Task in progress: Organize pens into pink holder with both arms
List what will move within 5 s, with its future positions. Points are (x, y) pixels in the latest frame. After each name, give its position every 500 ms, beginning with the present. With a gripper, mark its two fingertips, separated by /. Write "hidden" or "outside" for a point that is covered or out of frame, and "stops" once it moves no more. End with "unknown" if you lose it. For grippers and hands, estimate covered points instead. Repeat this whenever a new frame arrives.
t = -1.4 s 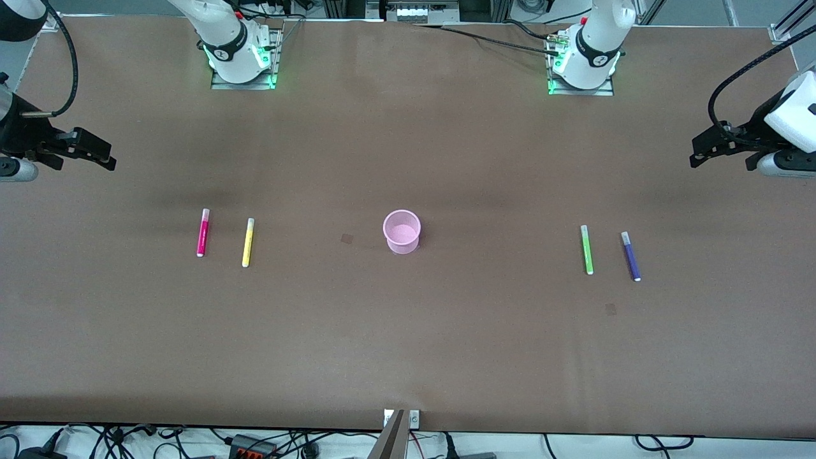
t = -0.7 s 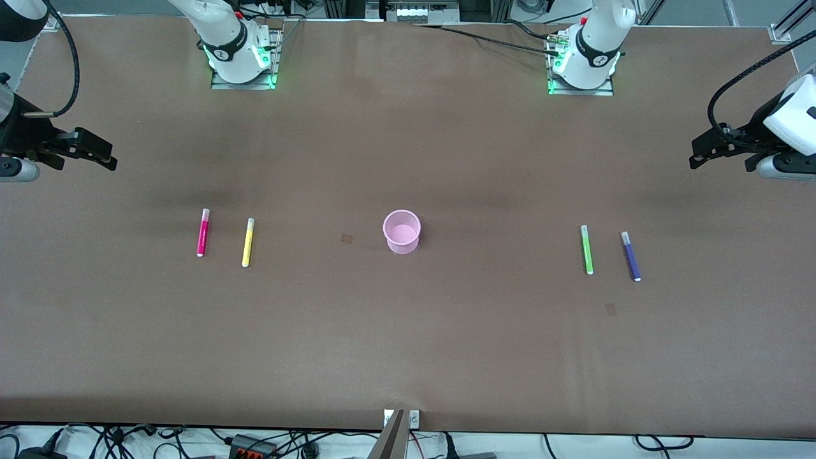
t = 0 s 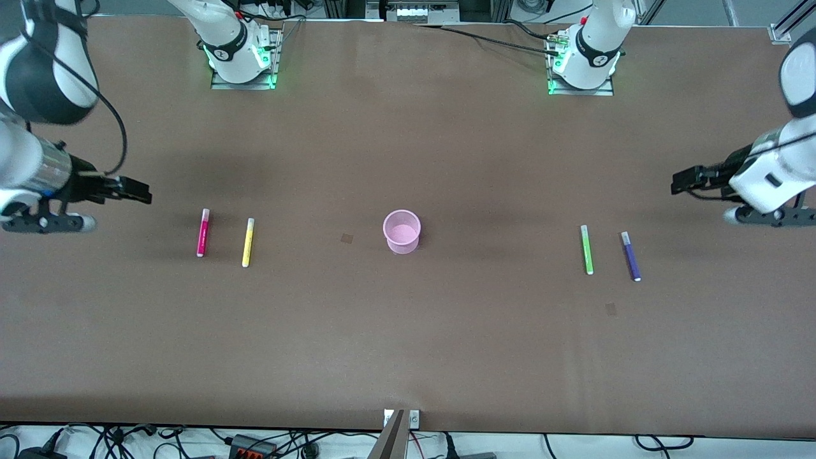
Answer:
pink pen: (203, 232) (203, 232) (203, 232) (203, 232) (203, 232) (203, 232) (202, 233) (196, 235) (203, 240) (227, 244) (234, 248)
purple pen: (630, 256) (630, 256) (630, 256) (630, 256) (629, 255) (625, 250) (607, 227) (543, 201) (453, 200) (408, 221) (394, 218)
robot's left gripper: (673, 191)/(718, 193) (648, 247)/(687, 247) (630, 267)/(664, 265) (624, 272)/(650, 269) (628, 275)/(641, 273) (630, 272)/(636, 271) (627, 256)/(633, 256) (528, 212)/(534, 217) (426, 204)/(429, 212) (384, 218)/(384, 226) (375, 211)/(373, 218)
robot's right gripper: (105, 200)/(148, 200) (149, 234)/(185, 234) (167, 246)/(200, 247) (179, 246)/(211, 246) (186, 245)/(210, 245) (191, 244)/(208, 245) (195, 245)/(201, 245) (192, 249)/(198, 248) (196, 254)/(203, 251) (233, 259)/(238, 254) (243, 260)/(247, 254)

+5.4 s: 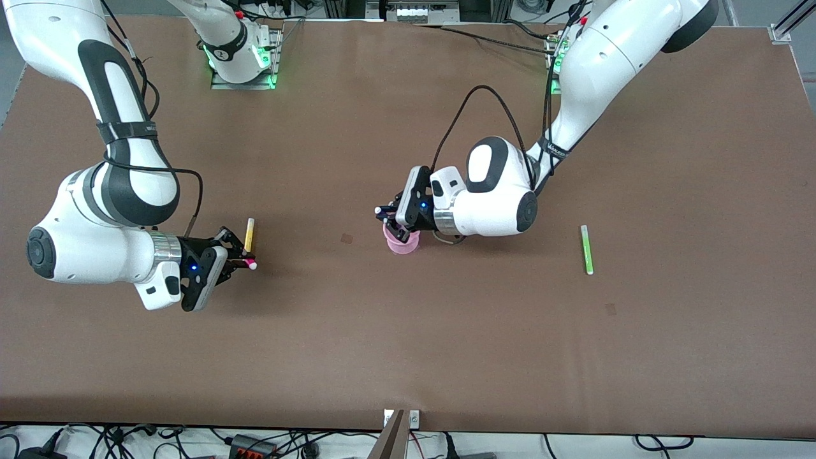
pink pen: (238, 250) (238, 251) (237, 252) (245, 255) (269, 253) (346, 237) (385, 229) (400, 225) (416, 222) stops
robot's left gripper: (380, 210)/(378, 217) (390, 215)/(388, 221) (392, 214)/(388, 223) (405, 208)/(394, 239) (462, 194)/(449, 231) (522, 202)/(522, 240) (589, 197)/(610, 233) (659, 188)/(699, 220) (697, 183)/(755, 191) (705, 176)/(761, 176) (703, 175)/(758, 174)
robot's right gripper: (248, 264)/(251, 257) (248, 264)/(251, 258) (247, 266)/(249, 259) (246, 266)/(249, 260) (275, 263)/(278, 256) (357, 246)/(358, 238) (411, 225)/(412, 217) (434, 221)/(434, 214) (431, 225)/(432, 217) stops

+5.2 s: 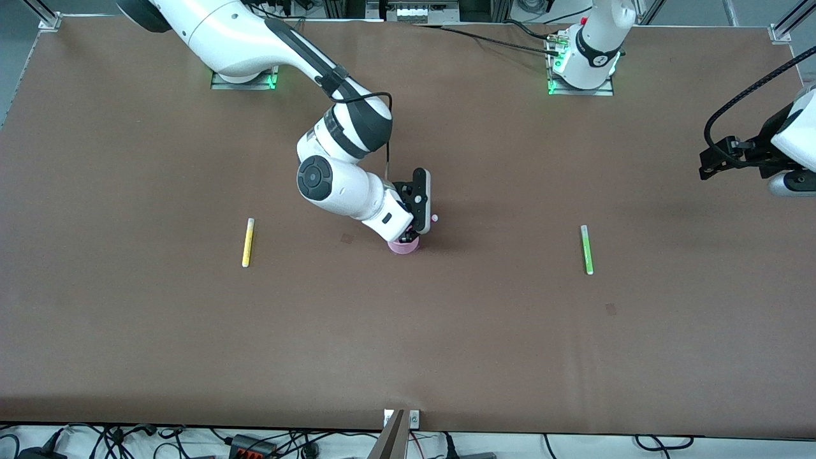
robot's left gripper: (703, 175)/(758, 174) (703, 175)/(759, 174) (704, 175)/(759, 174) (705, 174)/(760, 172) (705, 174)/(760, 172) (704, 173)/(759, 172) (705, 171)/(760, 169) (702, 157)/(757, 156) stops
robot's right gripper: (426, 224)/(426, 218) (425, 225)/(425, 218) (424, 224)/(425, 218) (422, 224)/(422, 218) (416, 228)/(417, 222) (414, 236)/(415, 212) (417, 241)/(420, 204) (369, 246)/(385, 208) (285, 247)/(316, 222) (238, 218)/(276, 210) (153, 221)/(196, 222)

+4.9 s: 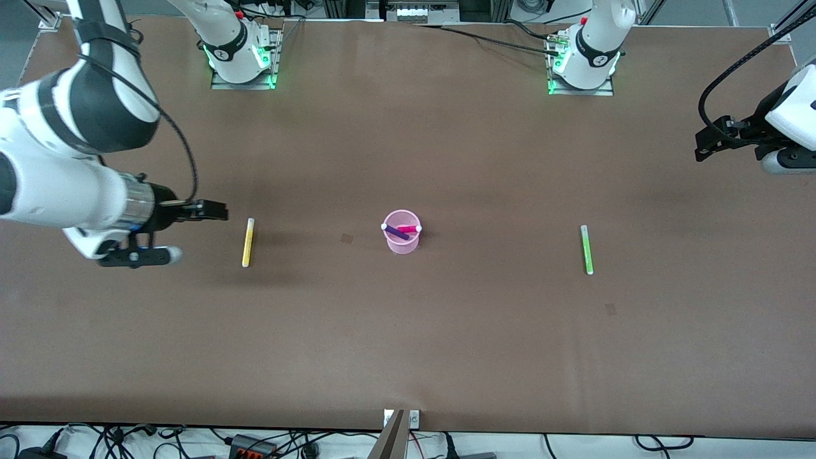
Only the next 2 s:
robot's right gripper: (182, 217)/(223, 216) (88, 214)/(132, 221) (37, 196)/(87, 201) (54, 174)/(102, 177) (52, 168)/(101, 169)

